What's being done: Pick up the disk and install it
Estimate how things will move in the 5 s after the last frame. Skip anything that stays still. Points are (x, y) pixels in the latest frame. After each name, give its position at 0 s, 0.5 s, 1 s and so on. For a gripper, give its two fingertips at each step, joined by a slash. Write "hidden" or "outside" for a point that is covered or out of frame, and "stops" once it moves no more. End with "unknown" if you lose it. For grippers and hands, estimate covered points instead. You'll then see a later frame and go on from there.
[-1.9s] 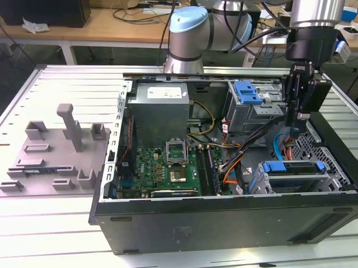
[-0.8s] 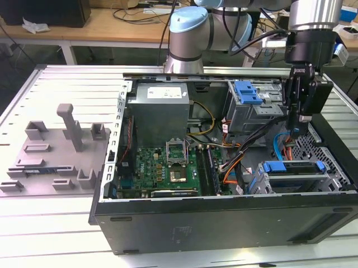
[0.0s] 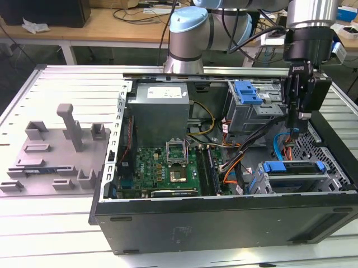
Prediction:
black power connector with red and orange wires: (290, 140) (290, 140) (290, 140) (289, 140) (289, 140) (290, 140) (291, 139) (294, 140) (295, 142) (298, 145) (301, 149)
gripper: (294, 128)/(301, 132) (294, 129)/(302, 132) (294, 129)/(301, 133) (295, 131)/(299, 133) (296, 132)/(298, 133) (297, 133)/(299, 134) (300, 133)/(301, 134) (303, 133)/(305, 134) (303, 136)/(305, 138) (305, 143)/(307, 145) (307, 148)/(308, 150)

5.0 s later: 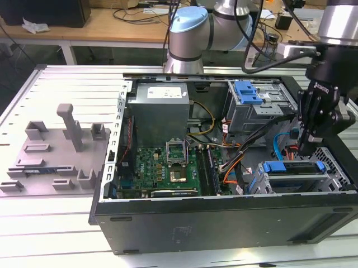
gripper: (307, 148)/(308, 150) (306, 150)/(307, 152) (308, 150)/(310, 152) (306, 144)/(307, 147) (306, 144)/(307, 147) (306, 144)/(308, 147) (308, 147)/(310, 150) (310, 149)/(311, 152) (312, 153)/(314, 156) stops

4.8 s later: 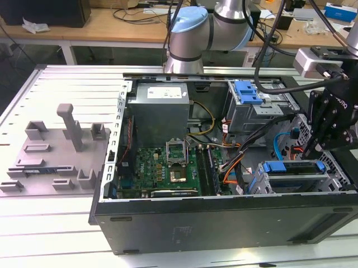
gripper: (312, 153)/(314, 156) (312, 154)/(314, 157) (313, 155)/(314, 158) (312, 156)/(314, 159) (312, 157)/(313, 160) (311, 157)/(313, 160) (311, 158)/(313, 161) (311, 158)/(312, 161) stops

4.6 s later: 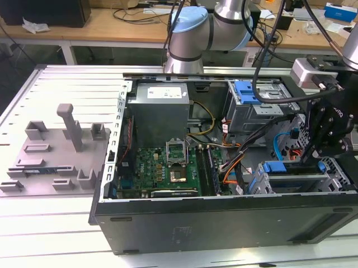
gripper: (309, 160)/(311, 163) (309, 161)/(311, 164) (308, 158)/(312, 166) (310, 147)/(319, 163) (309, 142)/(322, 163) (309, 142)/(322, 163) (309, 142)/(322, 163) (309, 142)/(322, 163) (309, 126)/(322, 145) (303, 125)/(317, 142) (299, 121)/(313, 134)

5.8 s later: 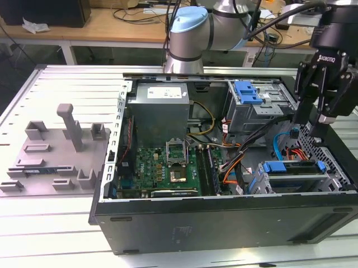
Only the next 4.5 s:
gripper: (302, 123)/(317, 135) (298, 124)/(312, 134) (294, 126)/(304, 134) (292, 128)/(301, 136) stops

